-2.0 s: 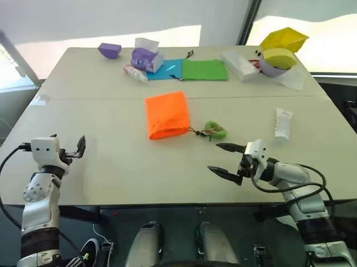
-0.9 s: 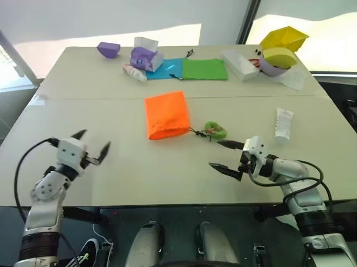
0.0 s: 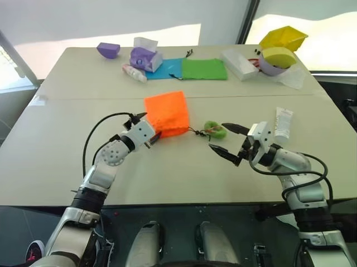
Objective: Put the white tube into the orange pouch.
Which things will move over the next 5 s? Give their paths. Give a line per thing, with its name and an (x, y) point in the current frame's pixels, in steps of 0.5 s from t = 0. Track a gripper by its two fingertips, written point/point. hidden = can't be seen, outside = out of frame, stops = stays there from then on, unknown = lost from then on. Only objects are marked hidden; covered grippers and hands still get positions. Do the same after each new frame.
orange drawstring pouch: (167, 115) (166, 113) (164, 114) (164, 114) (165, 114) (167, 122) (170, 130) stops
left gripper: (147, 113)/(162, 131) (151, 124)/(152, 126) (151, 123)/(153, 126) (153, 123)/(154, 127) (155, 125)/(157, 129) (157, 138)/(159, 141) (159, 147)/(160, 151) (158, 147)/(160, 150) (160, 146)/(161, 150) stops
right gripper: (221, 124)/(209, 144) (195, 108)/(183, 132) (182, 106)/(170, 128) (180, 111)/(171, 130) (176, 120)/(175, 126) (179, 133)/(181, 138) (184, 144)/(186, 148) (194, 128)/(186, 156) (268, 119)/(245, 123) (292, 122)/(270, 123) (287, 130)/(273, 131)

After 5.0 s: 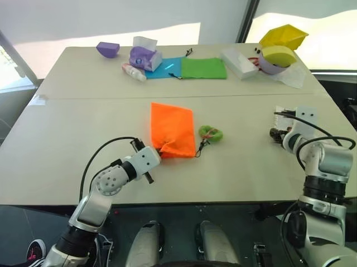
white tube: (283, 125) (260, 134) (209, 162) (185, 165) (180, 156) (176, 159) (172, 150) (188, 146) (182, 146) hidden hidden
left gripper: (160, 149)/(162, 152) (161, 147)/(162, 150) (161, 146)/(162, 149) (162, 145)/(163, 149) (162, 145)/(163, 149) (163, 145)/(164, 149) (162, 147)/(163, 150) (163, 147)/(165, 151) (166, 146)/(167, 150) (167, 145)/(168, 149) (164, 145)/(165, 149)
right gripper: (287, 130)/(273, 131) (268, 140)/(257, 144) (225, 165)/(217, 178) (201, 168)/(194, 183) (195, 161)/(185, 171) (192, 162)/(182, 174) (187, 154)/(177, 164) (203, 152)/(192, 160) (191, 150)/(182, 157) (181, 144)/(174, 150) (185, 149)/(177, 160)

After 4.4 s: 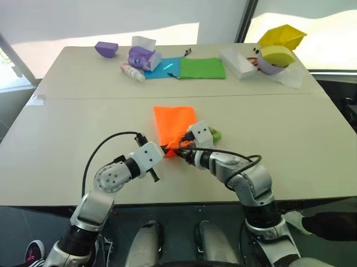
green fuzzy ring: (210, 134) (211, 133) (211, 132) (210, 133) (211, 133) (213, 134) (217, 136) (219, 136) (224, 132) (223, 130) (222, 129)
left gripper: (167, 145)/(169, 149) (164, 145)/(166, 149) (161, 145)/(163, 149) (155, 144)/(156, 148) (157, 147)/(159, 150) (159, 147)/(160, 151) (157, 143)/(164, 153) (160, 128)/(168, 139) (199, 132)/(207, 140) (206, 138)/(212, 146) (206, 140)/(209, 143)
right gripper: (181, 143)/(173, 149) (185, 148)/(176, 158) (188, 152)/(179, 168) (198, 149)/(188, 169) (211, 130)/(196, 139) (211, 129)/(205, 132) (214, 131)/(210, 133) (217, 130)/(214, 132) (224, 127)/(221, 129) (222, 125)/(219, 127) (221, 124)/(218, 126)

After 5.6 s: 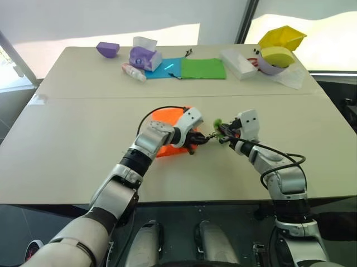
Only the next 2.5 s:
green fuzzy ring: (221, 129) (221, 129) (221, 129) (224, 128) (238, 123) (242, 124)
left gripper: (208, 138)/(209, 140) (207, 135)/(214, 145) (208, 139)/(211, 145) (205, 143)/(206, 146) (191, 142)/(192, 145) (186, 147)/(187, 150)
right gripper: (220, 125)/(218, 127) (220, 125)/(217, 127) (220, 124)/(217, 126) (223, 123)/(221, 125) (239, 118)/(236, 120) (241, 119)/(239, 122)

